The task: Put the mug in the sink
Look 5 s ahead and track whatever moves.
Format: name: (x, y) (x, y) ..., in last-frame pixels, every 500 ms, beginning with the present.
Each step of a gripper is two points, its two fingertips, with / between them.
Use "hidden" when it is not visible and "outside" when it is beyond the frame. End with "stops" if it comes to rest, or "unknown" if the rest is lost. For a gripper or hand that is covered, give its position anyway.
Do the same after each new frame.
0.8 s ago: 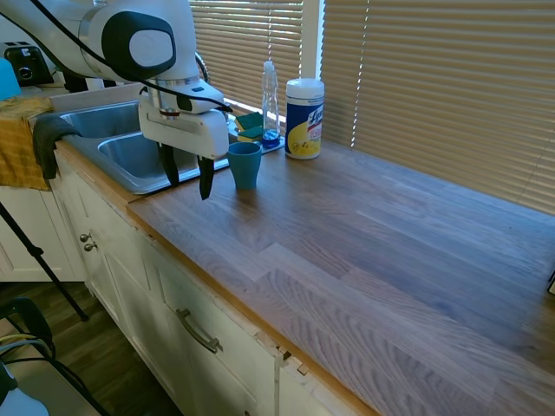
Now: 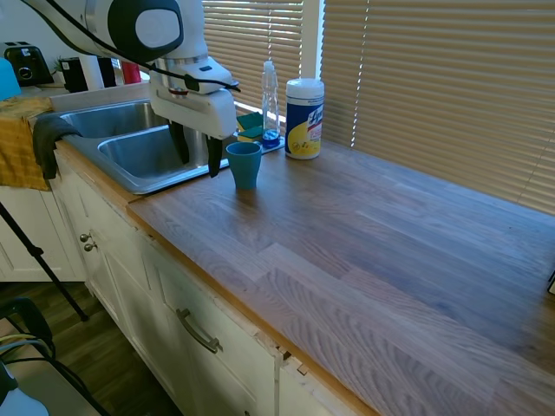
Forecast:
teal mug: (245, 166) (245, 166) (245, 166) (245, 166) (245, 166) (246, 166) (247, 166) (246, 162) (233, 149) (191, 117) (173, 110)
gripper: (218, 173)/(192, 161) (245, 153)/(221, 140) (258, 154)/(235, 141) (270, 163)/(249, 150) (273, 180)/(253, 167) (273, 187)/(254, 174) (268, 184)/(257, 176) (262, 176)/(259, 175) (248, 159)/(247, 159) (198, 123)/(198, 123) (183, 111)/(183, 111)

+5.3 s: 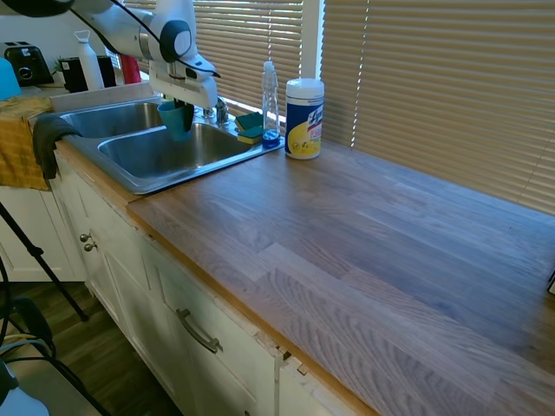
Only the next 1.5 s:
teal mug: (176, 120) (183, 146) (188, 167) (188, 178)
gripper: (187, 129)/(187, 129) (191, 156)/(191, 156) (198, 180)/(198, 180) (197, 188)/(197, 188)

